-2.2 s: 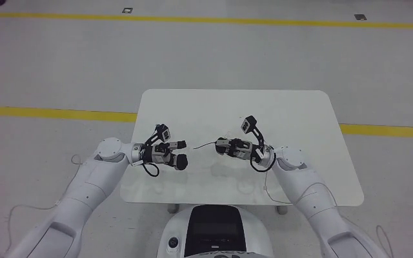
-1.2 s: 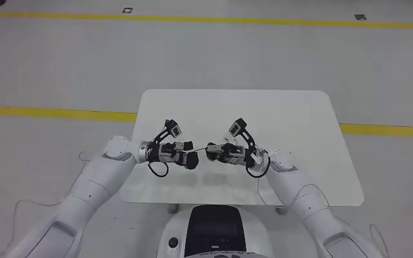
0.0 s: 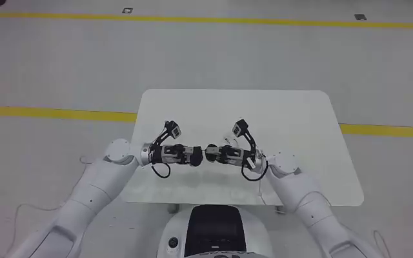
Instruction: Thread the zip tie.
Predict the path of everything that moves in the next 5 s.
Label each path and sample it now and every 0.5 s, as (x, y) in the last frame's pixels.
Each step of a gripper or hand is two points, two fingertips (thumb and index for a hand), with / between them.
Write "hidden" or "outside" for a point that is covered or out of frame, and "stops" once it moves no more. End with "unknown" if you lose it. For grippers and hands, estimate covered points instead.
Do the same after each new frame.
black zip tie: (194, 152) (193, 152) (192, 153) (191, 154) (190, 154) (190, 155) (187, 153) (181, 151) (176, 151) (176, 148) (176, 145)
robot's left gripper: (202, 157)/(200, 150) (202, 155)/(201, 152) (201, 155)/(201, 153) (201, 155)/(201, 153) (201, 154)/(201, 154) (200, 154)/(200, 154) (200, 153)/(200, 153) (191, 150)/(191, 150) (185, 149)/(185, 149) (186, 142)/(186, 141) (185, 140)/(185, 140)
robot's right gripper: (205, 150)/(205, 151) (205, 152)/(205, 152) (204, 153)/(204, 153) (201, 155)/(201, 156) (200, 157)/(200, 157) (204, 149)/(203, 155) (217, 141)/(210, 155) (217, 141)/(210, 155) (217, 141)/(210, 155) (217, 141)/(210, 155) (211, 141)/(210, 153)

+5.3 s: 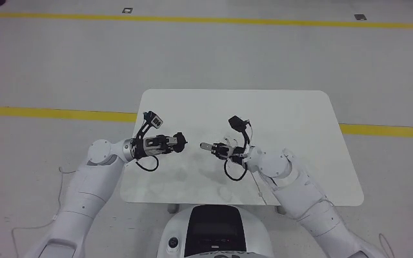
robot's right gripper: (200, 145)/(220, 152) (200, 144)/(225, 148) (204, 140)/(234, 136) (209, 139)/(240, 133) (215, 144)/(247, 134) (216, 148)/(247, 137) (214, 151)/(244, 138) (214, 150)/(242, 140) (224, 147)/(233, 143) (226, 147)/(232, 144) (228, 145)/(230, 145)

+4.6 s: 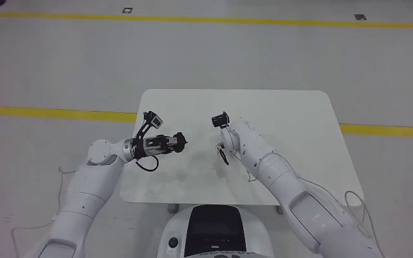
black zip tie: (219, 146) (218, 146) (218, 146) (217, 146) (217, 146) (216, 146) (216, 144) (221, 140) (224, 134) (224, 127) (224, 123)
robot's right gripper: (226, 146)/(232, 144) (228, 145)/(230, 145) (227, 146)/(230, 145) (229, 146)/(231, 145) (229, 146)/(230, 146) (229, 145)/(230, 145) (227, 140)/(228, 140) (229, 140)/(230, 140) (229, 137)/(229, 137) (223, 124)/(223, 124) (225, 120)/(225, 120)

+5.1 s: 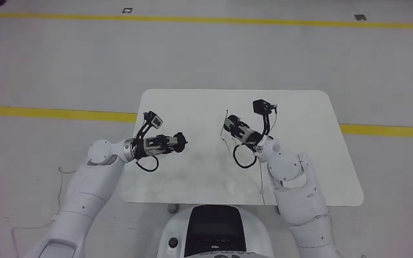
black zip tie: (176, 143) (181, 135) (184, 134) (187, 132) (190, 129) (194, 130) stops
black zip tie: (225, 123) (223, 114) (224, 111) (224, 111) (222, 111) (222, 112) (221, 115) (218, 116) (215, 117) stops
robot's left gripper: (186, 140)/(185, 140) (190, 132)/(190, 132) (193, 131)/(193, 131) (199, 131)/(199, 130) (199, 125)/(199, 125) (204, 127)/(204, 127) stops
robot's right gripper: (224, 120)/(224, 120) (223, 111)/(223, 111) (225, 108)/(225, 108) (222, 111)/(222, 111) (223, 108)/(223, 108) (222, 110)/(223, 110) (222, 113)/(223, 113) (217, 114)/(217, 114) stops

